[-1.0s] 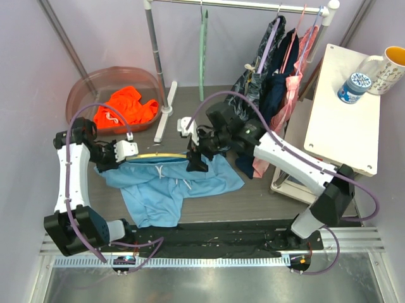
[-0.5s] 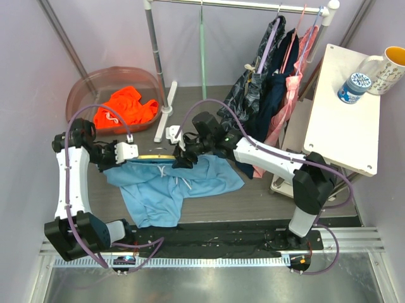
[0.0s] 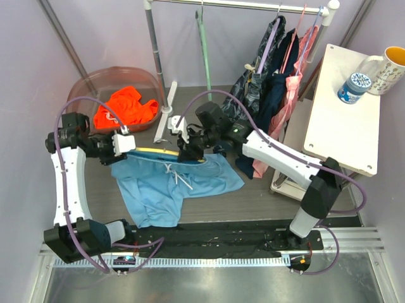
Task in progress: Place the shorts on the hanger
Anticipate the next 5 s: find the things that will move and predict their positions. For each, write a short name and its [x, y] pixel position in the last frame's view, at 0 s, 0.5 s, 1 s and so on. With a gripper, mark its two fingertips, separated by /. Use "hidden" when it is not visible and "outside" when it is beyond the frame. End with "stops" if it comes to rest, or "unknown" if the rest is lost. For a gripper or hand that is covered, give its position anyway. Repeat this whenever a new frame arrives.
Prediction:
light blue shorts: [168, 184] [182, 173] [207, 173] [221, 163] [229, 143] [229, 117] [234, 102] [226, 90] [226, 87] [227, 89] [227, 96]
yellow hanger: [163, 152] [194, 137] [225, 133] [240, 118] [243, 92] [242, 63] [243, 42] [238, 31] [242, 28] [243, 28] [243, 32]
robot's left gripper: [125, 145]/[127, 157] [131, 130]/[140, 151] [140, 134]/[148, 154] [142, 138]/[151, 159] [143, 140]/[151, 160] [143, 142]/[151, 163] [144, 148]/[152, 170] [145, 151]/[153, 173] [145, 154]/[153, 176] stops
robot's right gripper: [178, 159]/[178, 157] [210, 149]/[210, 147] [233, 148]/[234, 147] [248, 133]/[250, 133] [241, 105]/[243, 105] [241, 80]/[244, 80] [241, 59]/[243, 59] [235, 48]/[237, 48] [237, 39]/[239, 39] [239, 35]/[241, 36] [236, 41]/[237, 42]

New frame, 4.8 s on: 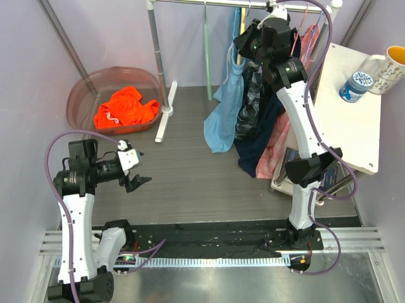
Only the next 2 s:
light blue shorts: [227, 93] [228, 102] [228, 99] [229, 94] [229, 94]
robot's left gripper: [145, 156]/[152, 178] [144, 155]/[154, 175] [141, 143]/[155, 158] [123, 119]/[143, 124] [118, 145]/[140, 147]
robot's right gripper: [237, 41]/[239, 41] [228, 36]/[244, 42] [243, 26]/[266, 31] [260, 69]/[286, 65] [275, 124]/[301, 116]

